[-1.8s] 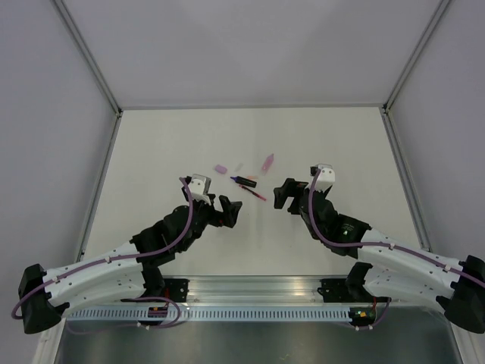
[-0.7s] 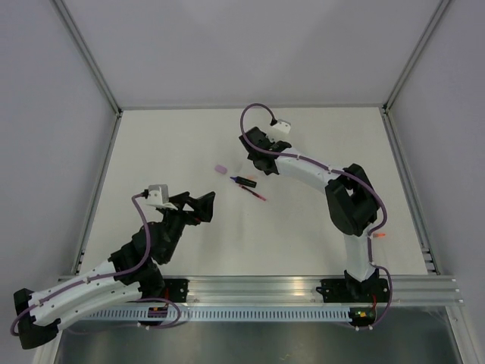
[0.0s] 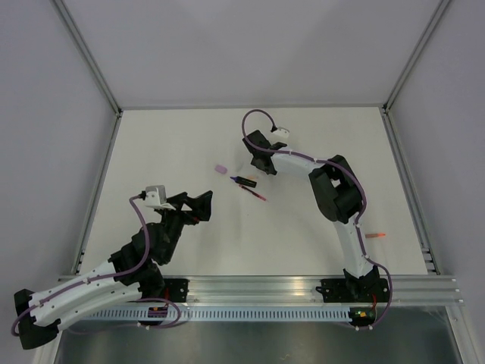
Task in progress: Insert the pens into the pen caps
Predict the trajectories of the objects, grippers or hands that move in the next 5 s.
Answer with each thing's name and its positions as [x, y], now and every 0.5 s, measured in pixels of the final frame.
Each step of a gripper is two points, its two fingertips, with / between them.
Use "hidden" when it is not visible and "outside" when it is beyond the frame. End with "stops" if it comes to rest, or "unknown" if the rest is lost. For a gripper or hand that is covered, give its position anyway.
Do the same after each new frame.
pink highlighter: hidden hidden [286, 177] [271, 175] [250, 177] [244, 182] [243, 183] [237, 190] [234, 197] [231, 200] [235, 195]
robot's left gripper: [187, 192]/[210, 190] [190, 193]/[213, 192] [206, 197]/[229, 200] [223, 183]/[243, 183] [229, 179]/[246, 179] [235, 181]/[247, 181] [246, 182]/[247, 182] [241, 188]/[241, 188] [238, 195]/[238, 196] [236, 197]/[236, 198] [231, 191]/[237, 203]
robot's right gripper: [263, 162]/[274, 167] [268, 163]/[271, 164] [282, 172]/[285, 173] [276, 181]/[279, 181] [250, 185]/[253, 184] [244, 189]/[247, 188] [243, 191]/[245, 190] [231, 200]/[234, 196] [228, 211]/[228, 207] [224, 218]/[224, 214] [224, 220]/[224, 218]

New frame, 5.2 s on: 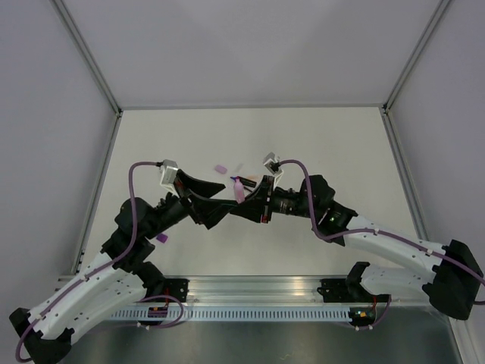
pink highlighter: [239, 192] [286, 162] [297, 159] [300, 159] [302, 159] [302, 159] [300, 160] [300, 161] [299, 161] [297, 162] [291, 163]
robot's left gripper: [225, 185]/[236, 199] [216, 172]/[238, 161] [202, 161]/[220, 144] [227, 147]/[242, 154] [222, 157]/[225, 175] [221, 160]/[220, 177] [221, 161]/[220, 177] [222, 161]/[221, 176] [221, 170]/[220, 178] [221, 172]/[221, 177] [228, 160]/[229, 163]
robot's right gripper: [231, 208]/[232, 206] [274, 172]/[277, 172] [284, 169]/[287, 169] [285, 169]/[288, 168] [289, 168]/[292, 167] [288, 168]/[292, 168] [287, 169]/[291, 169] [286, 170]/[289, 170] [286, 171]/[289, 170] [285, 171]/[288, 171] [280, 174]/[283, 173]

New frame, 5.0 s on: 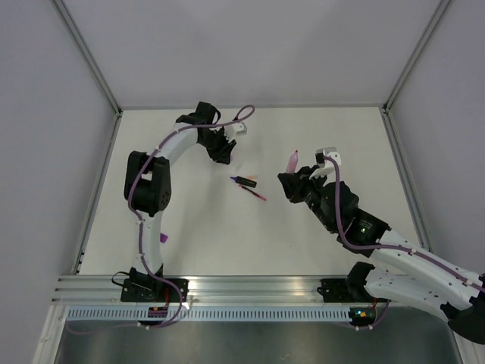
pink highlighter: [292, 163] [282, 165] [266, 171] [264, 171] [263, 171] [265, 173] [265, 176] [265, 179] [262, 181] stops
light pink highlighter cap: hidden [231, 124] [261, 152] [259, 147] [264, 149] [266, 154] [266, 159] [265, 164] [261, 167] stops
robot's left gripper: [228, 159]/[229, 163] [231, 127]/[235, 129] [262, 152]/[265, 156] [260, 148]/[264, 151] [265, 150]/[269, 153] [267, 155]/[271, 158] [266, 161]/[270, 164] [265, 165]/[269, 168] [262, 169]/[266, 172] [254, 174]/[270, 191] [231, 157]/[250, 175]
robot's right gripper: [280, 174]/[283, 173] [271, 176]/[274, 175] [257, 183]/[260, 181] [254, 184]/[257, 183] [253, 185]/[256, 183] [256, 185]/[258, 184] [257, 190]/[260, 189] [257, 191]/[260, 190] [255, 194]/[257, 193] [253, 190]/[255, 189] [251, 192]/[253, 190]

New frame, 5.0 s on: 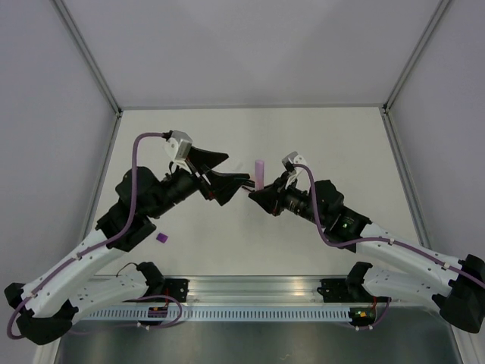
pink highlighter: [259, 178] [250, 189] [248, 197] [247, 203] [249, 207] [253, 203] [251, 195] [255, 190] [267, 177] hidden hidden
light pink highlighter cap: [259, 165] [249, 176] hidden hidden hidden hidden hidden [250, 183] [262, 171] hidden hidden
robot's left gripper: [229, 155]/[248, 173] [238, 165]/[251, 184] [243, 166]/[252, 187] [257, 179]/[258, 183] [258, 189]/[259, 193] [261, 185]/[262, 188] [258, 180]/[259, 184] [255, 183]/[256, 188] [241, 178]/[254, 195] [221, 178]/[243, 184] [213, 180]/[236, 185]
robot's right gripper: [250, 193]/[252, 192] [240, 205]/[241, 202] [237, 213]/[238, 210] [236, 218]/[236, 215] [243, 223]/[244, 220] [247, 216]/[248, 213] [249, 206]/[250, 204] [250, 201]/[250, 198] [265, 182]/[267, 180] [283, 184]/[285, 184] [285, 187]/[288, 187]

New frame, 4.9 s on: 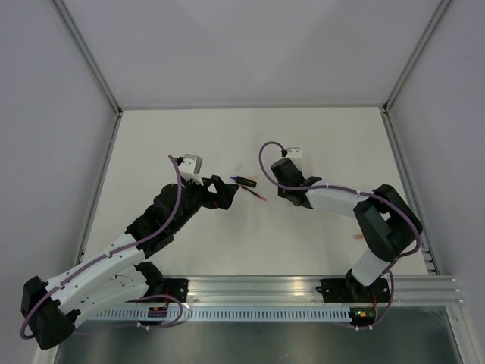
translucent orange pen cap: [252, 177] [252, 177] [252, 177] [252, 177] [252, 177] [252, 177] [252, 177] [252, 177] hidden hidden [261, 161]
clear pen cap: [239, 167] [239, 167] [239, 167] [239, 167] [239, 167] [239, 167] [239, 167] [239, 167] [239, 167] [240, 165] [243, 158]
robot's left gripper: [214, 179]/[237, 184] [212, 178]/[235, 183] [211, 178]/[235, 183] [210, 178]/[233, 183] [209, 178]/[232, 182] [209, 179]/[232, 183] [211, 180]/[234, 185] [198, 180]/[219, 185] [196, 181]/[217, 185] [190, 179]/[211, 182] [183, 179]/[203, 183]
robot's right gripper: [285, 187]/[288, 187] [282, 190]/[287, 189] [281, 188]/[290, 187] [279, 181]/[288, 181] [344, 173]/[352, 181] [327, 172]/[337, 177] [274, 175]/[284, 173] [255, 194]/[262, 190] [255, 196]/[260, 192] [257, 198]/[261, 194] [265, 207]/[265, 207]

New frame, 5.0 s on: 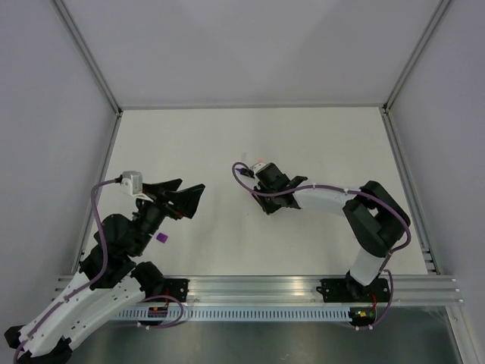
thin red pen: [258, 201] [255, 199] [255, 200] [254, 197] [256, 191] [258, 191] [259, 201] [245, 229] [242, 237] [247, 225] [248, 214]
translucent orange pen cap: [261, 161] [270, 149] [274, 139] [276, 134] stops
robot's left gripper: [183, 179]/[203, 184] [202, 189]/[223, 201] [219, 190]/[240, 198] [237, 188]/[253, 193] [251, 184]/[260, 188] [263, 188]/[263, 188] [262, 204]/[262, 204] [246, 234]/[246, 234] [244, 244]/[244, 244] [253, 227]/[253, 227] [251, 214]/[251, 214]
robot's right gripper: [265, 208]/[265, 208] [262, 206]/[262, 206] [260, 208]/[260, 208] [260, 206]/[260, 206] [258, 201]/[258, 201] [258, 198]/[258, 198] [260, 206]/[267, 199] [262, 215]/[266, 201] [271, 192]/[283, 169] [276, 190]/[288, 167] [261, 199]/[269, 178]

